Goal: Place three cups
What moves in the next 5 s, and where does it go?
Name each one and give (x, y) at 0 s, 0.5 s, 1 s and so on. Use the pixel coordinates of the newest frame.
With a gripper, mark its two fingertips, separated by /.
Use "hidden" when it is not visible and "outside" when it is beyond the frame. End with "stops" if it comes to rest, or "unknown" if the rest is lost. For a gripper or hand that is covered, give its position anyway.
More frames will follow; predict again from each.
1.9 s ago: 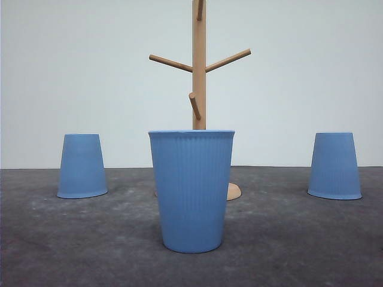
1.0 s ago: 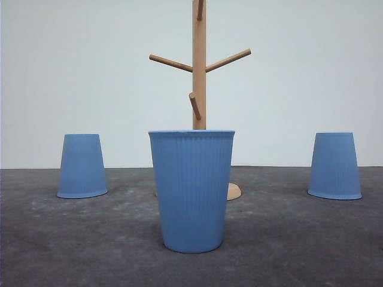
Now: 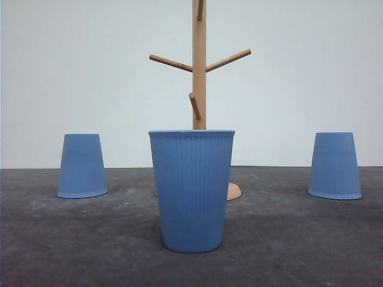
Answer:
blue ribbed cup: (82, 166) (82, 166) (82, 166) (82, 166) (82, 166) (85, 158) (106, 93) (127, 28) (150, 45) (159, 69) (157, 74)
robot's left gripper: outside (23, 120)/(24, 120) (16, 134)/(48, 122) (39, 115)/(75, 102) (69, 141)/(101, 134) (80, 163)/(94, 161) (83, 130)/(95, 127) outside (147, 49)/(152, 39) (152, 70)/(165, 47) (121, 74)/(140, 58)
robot's right gripper: outside (380, 108)/(380, 108) (362, 111)/outside (362, 111)/outside (362, 111)/outside (359, 108)/outside (359, 108)/outside (359, 108)/outside (359, 108)/outside (357, 107)/outside (351, 104)/outside

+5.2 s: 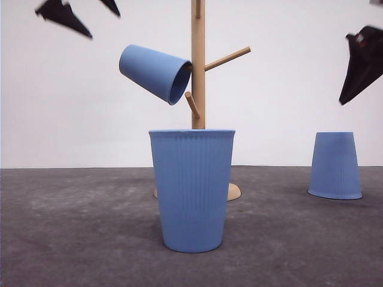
blue ribbed cup: (335, 166) (335, 166) (334, 165) (316, 130) (300, 44) (278, 10) (256, 36) (242, 64) (242, 71) stops
blue ribbed cup: (191, 189) (191, 189) (191, 189) (191, 189) (191, 189) (191, 189) (191, 189) (191, 189) (191, 189) (189, 187) (181, 152)
robot's left gripper: (102, 41)/(121, 26) outside (72, 16)/(97, 12) (57, 58)/(84, 58) outside/(22, 72) outside outside outside (38, 80)/(69, 55) (150, 151)/(183, 129) (172, 176)/(172, 176)
robot's right gripper: (340, 103)/(382, 115) (314, 141)/(350, 149) (304, 156)/(329, 161) (295, 141)/(310, 146) (279, 19)/(289, 31) outside (240, 27)/(249, 40) (223, 34)/(240, 59) outside/(309, 11) outside outside/(378, 1)

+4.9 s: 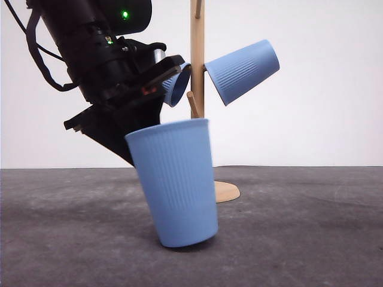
blue ribbed cup: (177, 181) (199, 35) hidden hidden hidden (263, 21) (231, 48) (215, 76) (208, 94) (201, 103) (195, 112)
robot's left gripper: (169, 176)/(170, 176) (201, 71)/(201, 71) outside outside outside (143, 19)/outside (76, 71)/(97, 62) (76, 71)/(97, 62) (75, 71)/(96, 63) (73, 73)/(94, 64) (72, 73)/(93, 65)
robot's right gripper: outside/(378, 0) outside outside outside outside (271, 7)/(282, 34) (232, 76)/(254, 89) (200, 82)/(222, 93) (197, 108)/(219, 115) (189, 105)/(223, 116) (184, 99)/(218, 111)

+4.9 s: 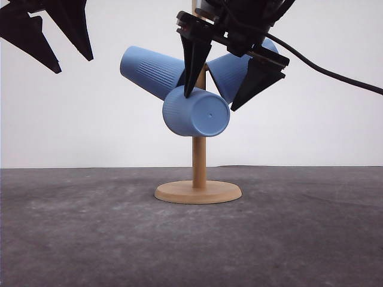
robot's left gripper: (72, 73)/(93, 65) (67, 75)/(88, 68) (60, 79)/(81, 71) (49, 78)/(71, 71) outside/(11, 15) outside outside outside outside outside outside
robot's right gripper: (186, 103)/(220, 115) (180, 90)/(213, 102) (196, 49)/(228, 64) (266, 0)/(299, 12) outside outside stops

